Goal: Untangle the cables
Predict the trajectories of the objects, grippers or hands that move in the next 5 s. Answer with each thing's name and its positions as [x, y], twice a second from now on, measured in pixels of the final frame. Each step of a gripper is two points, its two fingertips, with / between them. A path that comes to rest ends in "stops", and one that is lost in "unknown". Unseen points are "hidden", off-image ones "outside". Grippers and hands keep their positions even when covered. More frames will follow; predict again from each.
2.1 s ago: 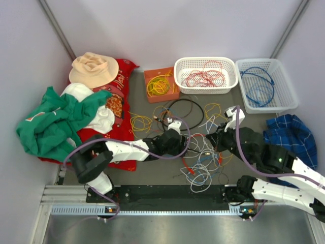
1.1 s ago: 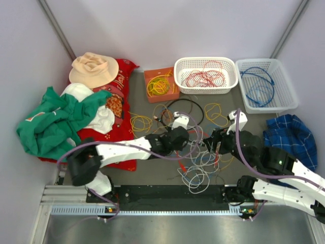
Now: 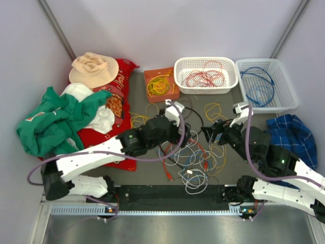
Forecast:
thick red cable: [183, 157] [183, 157] [186, 155] [189, 152] [187, 146] [187, 132] [187, 134] [189, 118] [192, 90] stops
small coiled blue cable: [195, 162] [195, 162] [198, 160] [203, 156] [203, 155] [202, 149] [203, 149] [207, 142] [214, 131] stops
long thin blue cable: [173, 137] [173, 135] [173, 135] [172, 134] [170, 132] [168, 127] [168, 127] [168, 127] [168, 127] [171, 127] [176, 128]
white cable: [192, 162] [192, 162] [192, 160] [193, 158] [192, 156] [193, 149] [193, 149] [192, 151] [191, 154] stops
loose thin yellow cable: [216, 160] [216, 160] [218, 160] [221, 160] [221, 159] [215, 154] [214, 155] [212, 156] [210, 156] [214, 155] [214, 155]
robot's left gripper: [175, 125]/[190, 134] [166, 140]/[181, 149] [171, 140]/[181, 145] [175, 143]/[175, 143] [173, 132]/[173, 132] [172, 122]/[172, 122] [174, 123]/[174, 123] [169, 118]/[178, 123] [153, 120]/[171, 124] [173, 125]/[184, 135] [194, 127]/[202, 139]
robot's right gripper: [202, 126]/[217, 122] [202, 130]/[217, 127] [205, 132]/[220, 128] [208, 133]/[223, 129] [208, 133]/[223, 130] [212, 126]/[227, 123] [190, 118]/[205, 111] [196, 113]/[196, 113] [217, 86]/[217, 86] [216, 87]/[216, 87] [209, 91]/[209, 91]

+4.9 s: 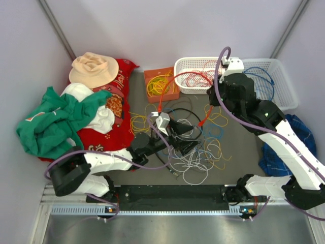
thick red cable: [190, 93] [199, 85] [204, 78] [204, 81] [207, 84] [207, 72] [206, 64] [203, 74] [203, 77] stops
long thin blue cable: [177, 128] [175, 125] [165, 119] [168, 106] [183, 100] [174, 110] [164, 120] stops
white cable: [190, 155] [188, 151] [183, 147] [182, 144] [186, 142] [185, 143] [184, 144] stops
robot's left gripper: [193, 127]/[201, 140] [189, 124]/[189, 124] [155, 113]/[155, 113] [174, 89]/[174, 89] [194, 80]/[194, 80] [156, 120]/[156, 120] [152, 124]/[152, 124] [153, 126]/[153, 126] [153, 120]/[153, 120] [150, 117]/[153, 117] [143, 119]/[158, 117]
robot's right gripper: [209, 90]/[209, 90] [214, 85]/[215, 85] [230, 76]/[230, 76] [220, 81]/[220, 81] [219, 89]/[219, 89] [234, 61]/[234, 61] [224, 61]/[224, 61] [213, 56]/[226, 62] [202, 70]/[219, 74] [205, 123]/[217, 124] [205, 128]/[213, 129]

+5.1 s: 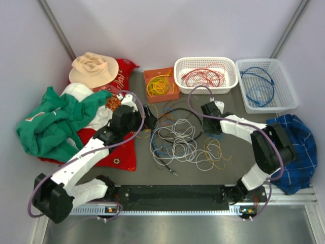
small coiled blue cable: [215, 134] [216, 135] [215, 111] [231, 94] [255, 86] [258, 91] hidden hidden [253, 93] stops
long thin blue cable: [164, 121] [164, 121] [164, 121] [164, 121] [164, 121] [164, 121] [164, 121] [164, 121] [164, 121] [163, 121] [164, 112]
robot's left gripper: [142, 121]/[157, 119] [141, 126]/[155, 124] [153, 119]/[164, 118] [163, 109]/[171, 112] [156, 119]/[167, 119] [150, 123]/[163, 123] [147, 126]/[161, 124] [142, 131]/[157, 129] [142, 138]/[156, 135] [152, 137]/[152, 137] [155, 113]/[155, 113]
robot's right gripper: [206, 130]/[214, 131] [210, 131]/[210, 131] [216, 98]/[216, 98] [213, 99]/[213, 99] [257, 65]/[257, 65] [274, 60]/[274, 60] [258, 53]/[270, 68] [178, 103]/[193, 103] [177, 137]/[191, 134] [187, 133]/[202, 131] [194, 129]/[210, 127]

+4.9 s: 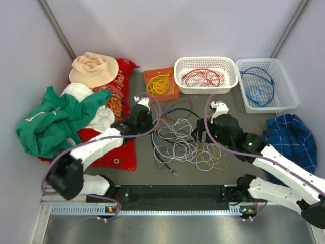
long thin blue cable: [162, 120] [168, 99] [174, 106] [176, 108] [194, 95] [188, 91] [194, 100] [193, 115] [194, 117] [191, 114] [189, 112]
white cable: [183, 144] [183, 138] [184, 140] [184, 140] [185, 143] [186, 146] stops
robot's left gripper: [153, 128]/[153, 128] [162, 96]/[162, 96] [168, 104]/[168, 104] [169, 107]/[169, 107] [158, 104]/[170, 108] [151, 109]/[163, 113] [162, 102]/[171, 107] [167, 99]/[176, 102] [186, 104]/[191, 112] [190, 107]/[195, 116] [180, 107]/[187, 116]
robot's right gripper: [193, 133]/[208, 131] [200, 117]/[215, 113] [190, 112]/[203, 106] [184, 101]/[189, 98] [201, 76]/[201, 76] [210, 65]/[210, 65] [204, 78]/[204, 78] [204, 93]/[204, 93] [206, 95]/[206, 95] [208, 96]/[208, 96] [209, 94]/[209, 94]

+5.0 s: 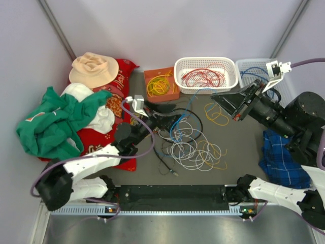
long thin blue cable: [189, 112] [193, 111] [196, 112] [197, 110] [197, 110] [198, 111] [198, 110] [199, 111] [200, 110] [201, 98] [191, 102]
robot's left gripper: [175, 104]/[184, 112] [156, 105]/[171, 103] [162, 111]/[176, 108] [175, 113]/[187, 116] [184, 121]/[185, 121] [181, 120]/[191, 124] [188, 123]/[188, 123] [184, 121]/[193, 125] [193, 124]/[193, 125] [186, 109]/[186, 109] [178, 89]/[178, 89]
robot's right gripper: [210, 94]/[210, 94] [213, 92]/[213, 92] [211, 91]/[211, 91] [211, 91]/[211, 91] [211, 91]/[211, 91] [211, 91]/[211, 91] [211, 92]/[211, 92] [212, 92]/[212, 92] [212, 93]/[212, 93] [215, 99]/[220, 97] [207, 103]/[220, 99]

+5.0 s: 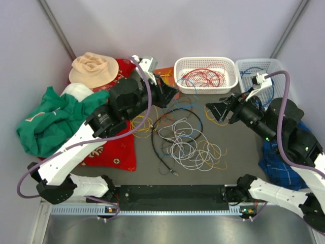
long thin blue cable: [191, 102] [193, 115] [193, 125] [195, 126] [199, 112] [212, 89] [252, 76] [261, 89] [262, 90] stops
robot's left gripper: [178, 89]/[178, 89] [182, 97]/[182, 97] [186, 112]/[186, 112] [184, 112]/[184, 112] [184, 112]/[184, 112] [157, 112]/[175, 115] [143, 123]/[161, 122] [144, 128]/[162, 127] [145, 127]/[163, 125] [141, 129]/[159, 127] [139, 134]/[157, 130]
robot's right gripper: [207, 103]/[220, 99] [193, 102]/[204, 96] [194, 101]/[199, 98] [190, 106]/[200, 100] [191, 107]/[191, 107] [229, 71]/[229, 71] [264, 56]/[264, 56] [277, 60]/[281, 65] [240, 55]/[254, 66] [185, 120]/[200, 118] [169, 112]/[182, 109]

